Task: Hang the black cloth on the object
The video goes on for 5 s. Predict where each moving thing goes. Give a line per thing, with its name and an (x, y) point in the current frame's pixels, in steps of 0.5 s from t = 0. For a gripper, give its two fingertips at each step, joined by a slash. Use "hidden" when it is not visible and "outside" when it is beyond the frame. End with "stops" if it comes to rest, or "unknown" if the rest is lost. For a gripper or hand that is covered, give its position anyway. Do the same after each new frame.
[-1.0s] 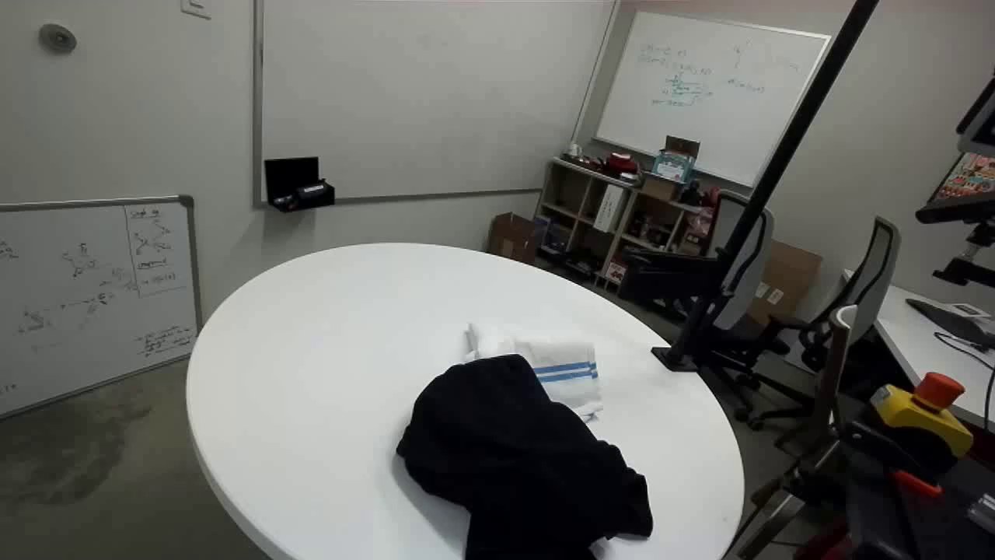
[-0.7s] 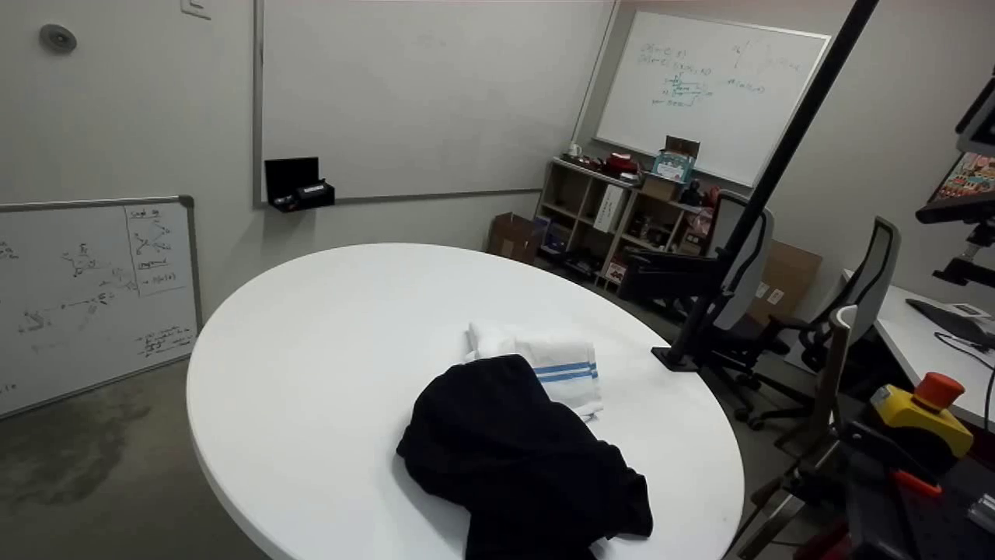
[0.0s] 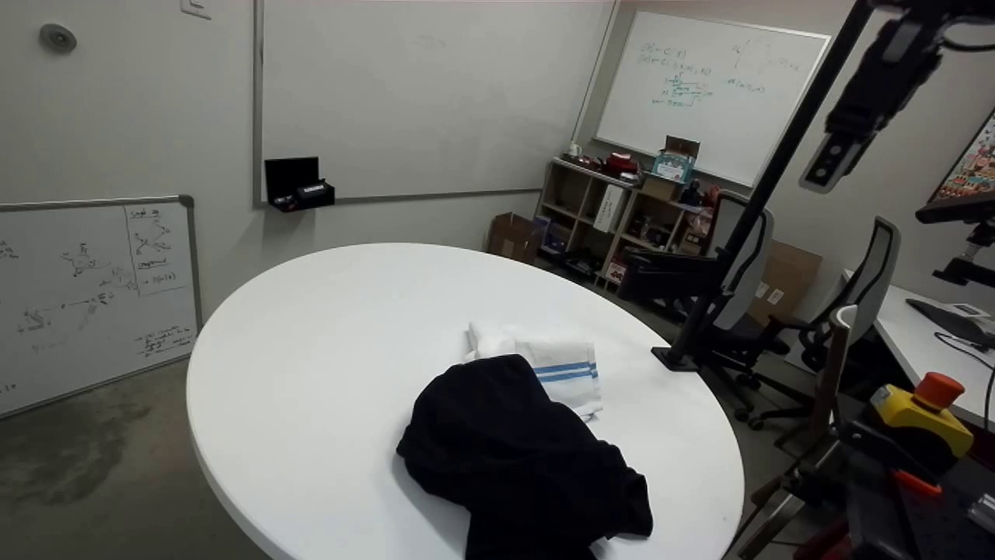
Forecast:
black cloth: (518, 460) (518, 460) (518, 460) (518, 460) (518, 460) (518, 460) (518, 460) (524, 460) (530, 460) (553, 444) (602, 428)
gripper: (832, 170)/(810, 187) (726, 234)/(696, 256) (625, 271)/(581, 294) (558, 323)/(505, 352) (519, 365)/(463, 399) (485, 375)/(425, 409) (473, 394)/(430, 419) (460, 400)/(453, 405) (474, 374)/(473, 374) (544, 330)/(542, 331) (642, 276)/(640, 276)

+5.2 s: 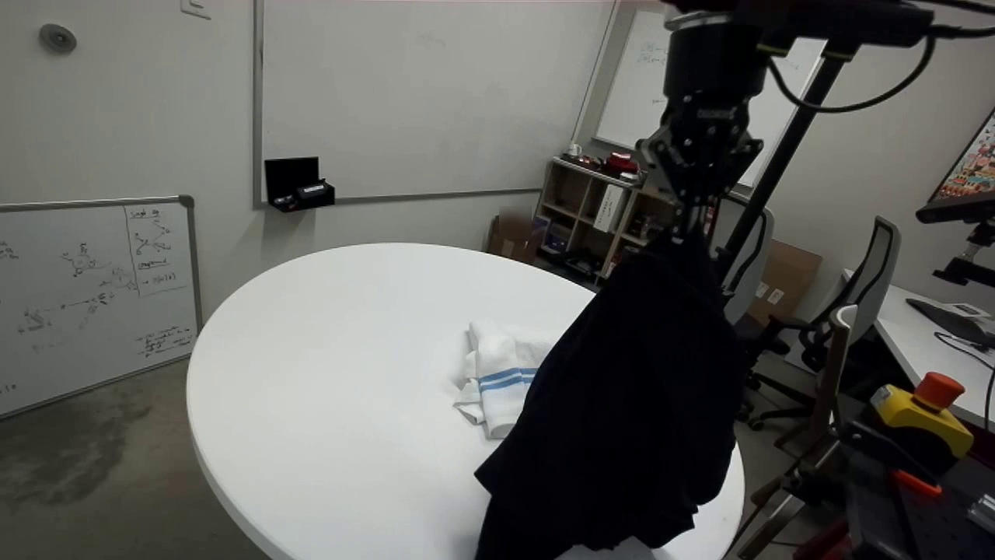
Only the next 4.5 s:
black cloth: (627, 422) (692, 374) (756, 326) (802, 286) (770, 277) (738, 269) (712, 257) (692, 246) (673, 251) (656, 290)
gripper: (683, 244)/(681, 244) (784, 151)/(782, 151) (860, 108)/(858, 107) (876, 126)/(874, 125) (834, 128)/(832, 128) (790, 127)/(788, 127) (748, 112)/(747, 112) (701, 103)/(699, 103) (677, 120)/(675, 120) (680, 152)/(658, 150)

